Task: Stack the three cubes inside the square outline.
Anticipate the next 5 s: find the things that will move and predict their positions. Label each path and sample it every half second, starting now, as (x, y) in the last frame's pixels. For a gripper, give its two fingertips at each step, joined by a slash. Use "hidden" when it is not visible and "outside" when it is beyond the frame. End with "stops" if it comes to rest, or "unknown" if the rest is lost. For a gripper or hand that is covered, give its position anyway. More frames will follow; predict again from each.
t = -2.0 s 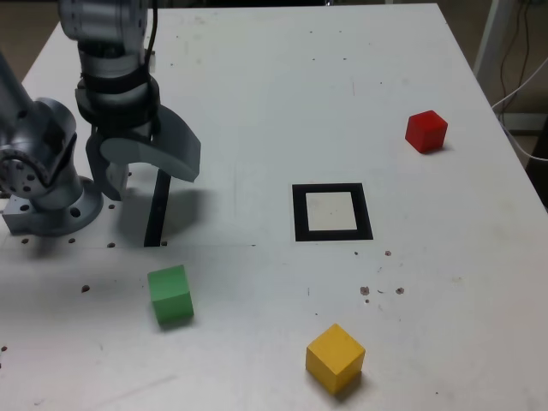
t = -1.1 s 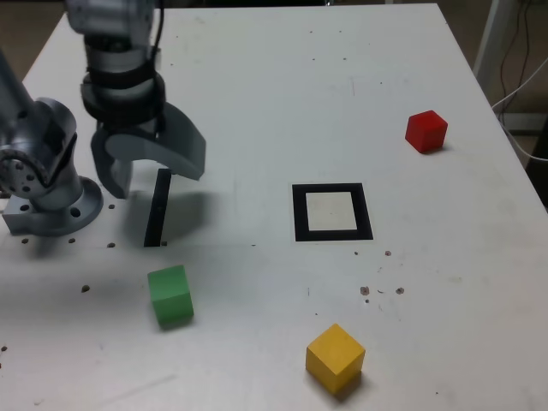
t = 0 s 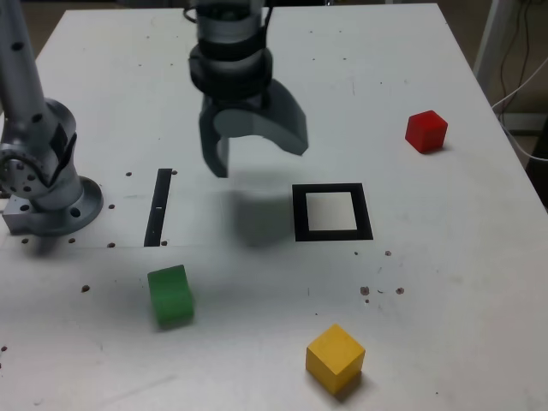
red cube: (426, 132) (426, 132) (426, 132) (426, 132) (426, 132) (426, 132) (424, 132) (420, 133) (417, 134) (410, 130) (381, 125)
gripper: (304, 165)/(228, 163) (357, 153)/(283, 148) (395, 137)/(324, 133) (435, 138)/(365, 135) (464, 140)/(396, 141) (457, 132)/(395, 140) (452, 135)/(399, 145) (418, 144)/(399, 147) (416, 143)/(402, 146) (417, 141)/(403, 143) (383, 132)/(367, 133)

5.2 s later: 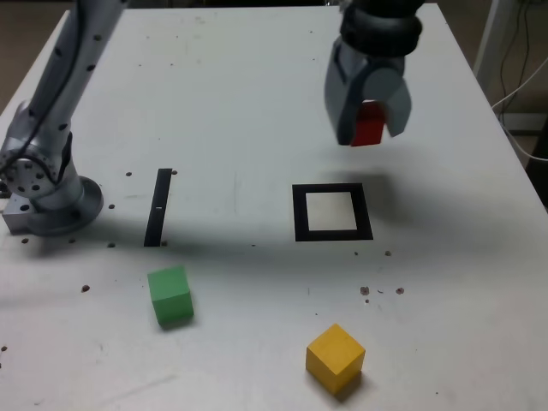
red cube: (365, 124) (323, 149) (318, 169) (322, 179) (327, 190) (331, 200) (331, 200) (331, 200) (331, 200) hidden hidden
gripper: (370, 135)/(352, 135) (329, 161)/(310, 161) (324, 180)/(304, 179) (332, 207)/(313, 206) (334, 212)/(316, 211) (382, 208)/(311, 205) (377, 195)/(304, 193) (369, 190)/(290, 186) (384, 219)/(296, 211) (388, 304)/(291, 280) (385, 369)/(285, 329)

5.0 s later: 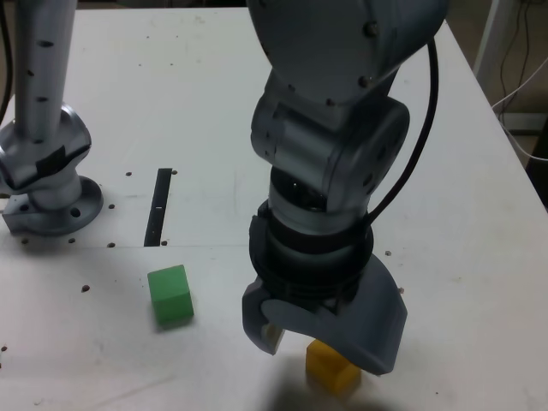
yellow cube: (335, 359) (335, 359) (335, 359) (335, 359) (335, 359) (330, 347) (323, 288) (319, 193) (321, 154) (331, 155) (334, 162)
gripper: (385, 369)/(285, 329) (361, 393)/(285, 318) (370, 407)/(299, 329) outside/(313, 351) (335, 367)/(319, 351) (337, 367)/(320, 351) (331, 307)/(313, 292) (326, 198)/(307, 190) (324, 153)/(304, 149) (339, 166)/(320, 162) (339, 181)/(321, 177)

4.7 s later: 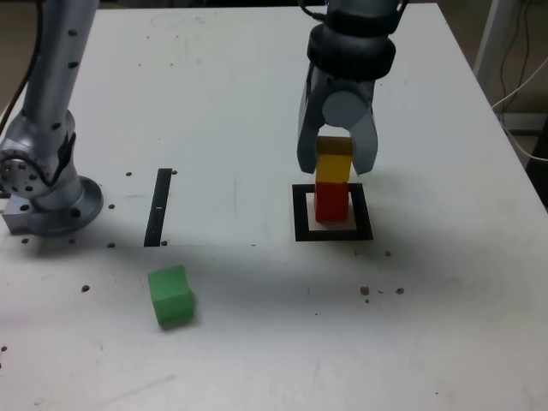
yellow cube: (334, 159) (333, 164) (333, 170) (332, 175) stops
gripper: (338, 170)/(320, 167) (353, 187)/(319, 181) (384, 195)/(309, 180) (367, 170)/(290, 156) (324, 178)/(244, 162) (261, 207)/(179, 190) (231, 247)/(147, 224) (207, 270)/(117, 255) (205, 304)/(116, 292) (198, 312)/(131, 304) (170, 306)/(146, 304)

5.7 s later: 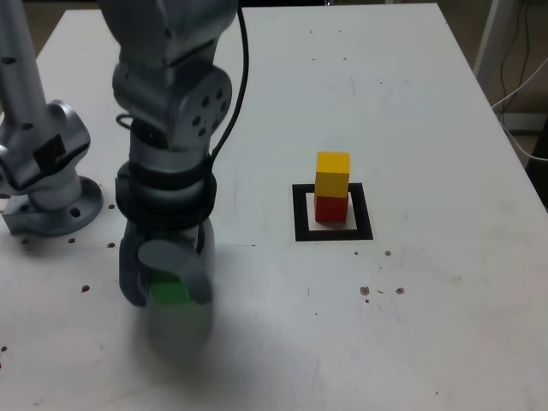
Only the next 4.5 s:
green cube: (170, 278) (182, 219) (234, 170) (287, 134) (322, 129) (331, 140) (332, 146) stops
gripper: (180, 292)/(157, 290) (190, 235)/(166, 233) (243, 183)/(219, 181) (299, 146)/(276, 142) (334, 148)/(312, 142) (337, 158)/(315, 151) (371, 172)/(316, 155) (390, 175)/(312, 150) (380, 137)/(298, 117) (328, 121)/(245, 103)

